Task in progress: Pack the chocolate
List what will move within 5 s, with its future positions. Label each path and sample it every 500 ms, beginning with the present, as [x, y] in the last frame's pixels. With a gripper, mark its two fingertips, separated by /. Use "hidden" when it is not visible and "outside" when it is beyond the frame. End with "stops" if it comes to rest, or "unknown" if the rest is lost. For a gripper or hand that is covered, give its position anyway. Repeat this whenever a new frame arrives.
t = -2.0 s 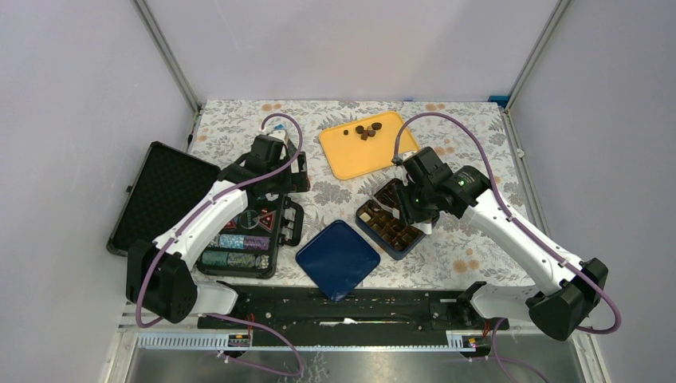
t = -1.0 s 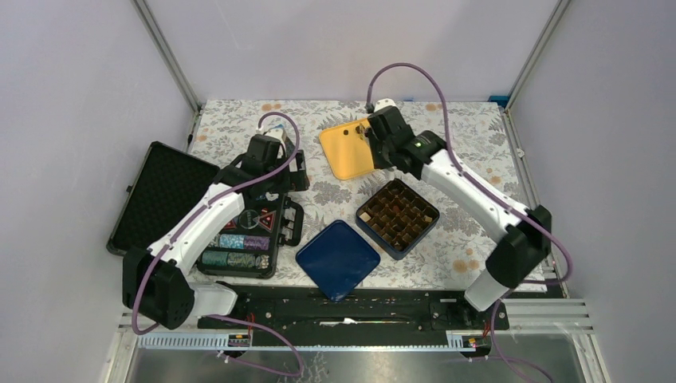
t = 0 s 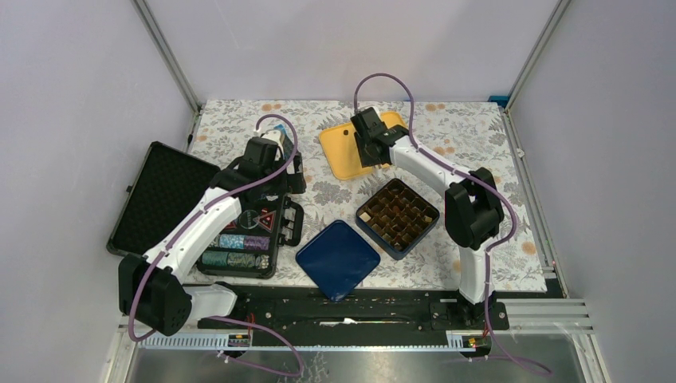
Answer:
metal tongs: [371, 153] [372, 154] [376, 154] [384, 158] [395, 164] [411, 189] [414, 208] [410, 208] [410, 201] [409, 187] [401, 171]
brown chocolate piece: hidden hidden hidden hidden [378, 145] [391, 166] [394, 191] [390, 192] stops
robot's right gripper: [368, 161]/[379, 159] [367, 157]/[378, 154] [373, 158]/[381, 156] [381, 164]/[389, 163] [389, 168]/[398, 166] [413, 196]/[422, 194] [415, 216]/[424, 214] [409, 217]/[419, 214] [411, 207]/[415, 206] [410, 195]/[415, 193] [396, 176]/[401, 175]

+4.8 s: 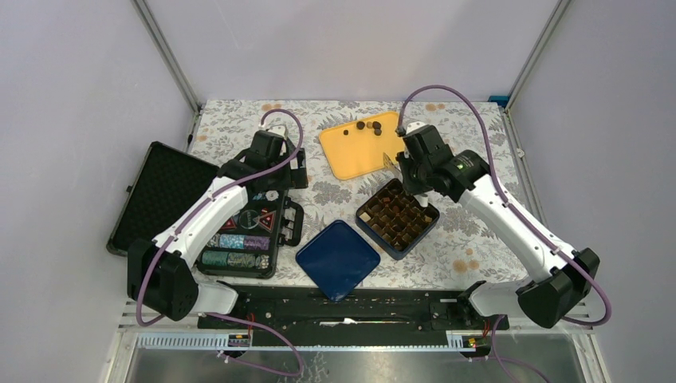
metal tongs: [407, 181] [392, 155] [384, 141] [385, 139] [388, 144] [391, 147] [399, 146] [410, 165] [423, 198] [430, 214] [429, 211]
dark round chocolate piece: [378, 132] hidden hidden hidden hidden hidden [390, 129] [395, 146] [405, 176] [411, 190] [411, 187]
robot's right gripper: [405, 186]/[410, 184] [384, 162]/[389, 161] [380, 144]/[384, 143] [385, 144]/[394, 142] [384, 150]/[395, 148] [387, 153]/[394, 151] [391, 154]/[399, 153] [413, 169]/[422, 168] [428, 205]/[437, 205] [429, 224]/[438, 223] [425, 215]/[434, 215]

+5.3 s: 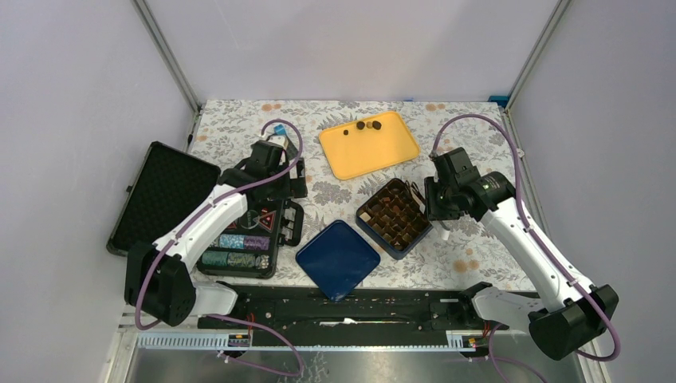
blue square lid: [338, 259] [338, 259] [338, 259] [338, 259] [338, 259] [338, 259] [338, 259] [339, 260] [344, 262] [343, 254] [339, 239]
metal tongs: [428, 210] [428, 213] [427, 200] [447, 154] [458, 173] [456, 184] [457, 182] [459, 179] [462, 175] [465, 169] [468, 166]
robot's left gripper: [275, 192]/[306, 190] [276, 194]/[306, 192] [277, 194]/[307, 191] [283, 193]/[312, 190] [289, 202]/[318, 199] [292, 243]/[324, 246] [294, 273]/[315, 272] [302, 275]/[316, 270] [310, 273]/[311, 272] [305, 250]/[306, 250] [297, 224]/[298, 224]
robot's right gripper: [426, 216]/[434, 216] [424, 218]/[437, 218] [427, 206]/[433, 206] [446, 161]/[451, 162] [448, 174]/[467, 182] [452, 157]/[481, 169] [425, 171]/[455, 177] [422, 179]/[451, 184] [419, 188]/[447, 192] [411, 177]/[437, 178] [389, 201]/[406, 199]

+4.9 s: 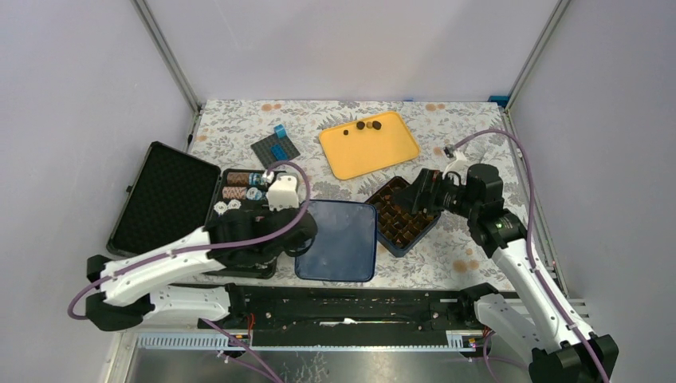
blue square lid: [336, 240] [350, 233] [343, 228] [344, 225] [354, 225] [380, 197] [441, 153] [414, 170] [392, 184] [392, 192] [392, 200]
robot's left gripper: [297, 229]/[298, 229] [309, 214]/[310, 214] [306, 213]/[307, 213] [308, 211]/[308, 211] [317, 209]/[318, 210] [304, 201]/[338, 205] [288, 184]/[322, 179] [273, 192]/[305, 184] [265, 195]/[296, 187] stops
robot's right gripper: [390, 197]/[408, 196] [385, 209]/[392, 204] [392, 197]/[404, 193] [384, 214]/[391, 209] [379, 226]/[380, 223] [391, 192]/[393, 192] [451, 150]/[454, 149] [425, 172]/[427, 171] [408, 186]/[409, 184] [402, 194]/[404, 192] [396, 203]/[398, 200]

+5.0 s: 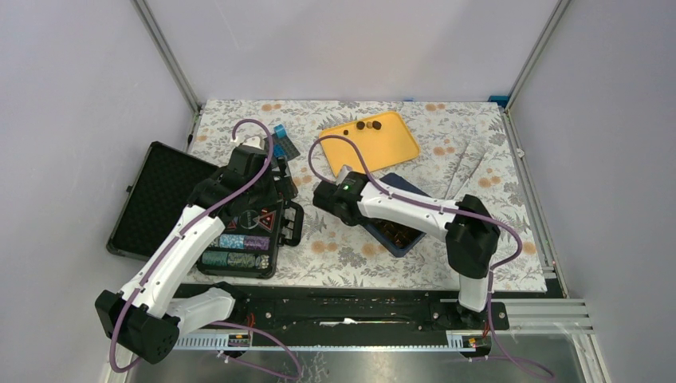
blue square lid: [392, 201] [394, 212] [396, 217] [393, 217] [389, 218] [389, 218] [390, 218] [398, 215] [398, 218] stops
metal tongs: [468, 166] [468, 166] [468, 166] [468, 166] [468, 166] [463, 174] [459, 182] [460, 177] [463, 171] stops
robot's left gripper: [264, 198]/[296, 189] [264, 202]/[295, 194] [263, 205]/[294, 197] [274, 214]/[304, 208] [306, 235]/[334, 234] [337, 247]/[350, 246] [343, 247]/[352, 247] [354, 234]/[363, 234] [351, 233]/[360, 233] [345, 227]/[355, 227] [348, 228]/[358, 228]
robot's right gripper: [395, 203]/[397, 201] [389, 213]/[391, 209] [369, 238]/[383, 218] [361, 237]/[379, 216] [386, 198]/[417, 191] [441, 170]/[442, 171] [430, 179]/[430, 179] [425, 198]/[425, 198] [421, 208]/[421, 208] [431, 216]/[433, 217] [442, 188]/[455, 195]

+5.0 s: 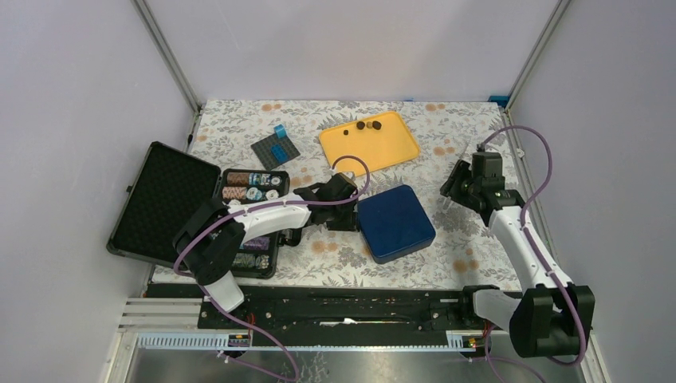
robot's left gripper: [348, 229]/[358, 229] [350, 228]/[360, 228] [348, 234]/[359, 235] [354, 243]/[363, 245] [360, 236]/[370, 238] [361, 228]/[372, 230] [351, 227]/[363, 228] [344, 240]/[356, 240] [347, 240]/[358, 240] [343, 239]/[354, 240] [339, 234]/[351, 234]
robot's right gripper: [441, 189]/[454, 195] [422, 216]/[444, 222] [424, 210]/[453, 217] [427, 207]/[456, 214] [426, 212]/[455, 219] [427, 213]/[456, 220] [438, 192]/[459, 207] [431, 192]/[445, 211] [428, 199]/[441, 219] [436, 199]/[446, 216] [438, 202]/[441, 207]

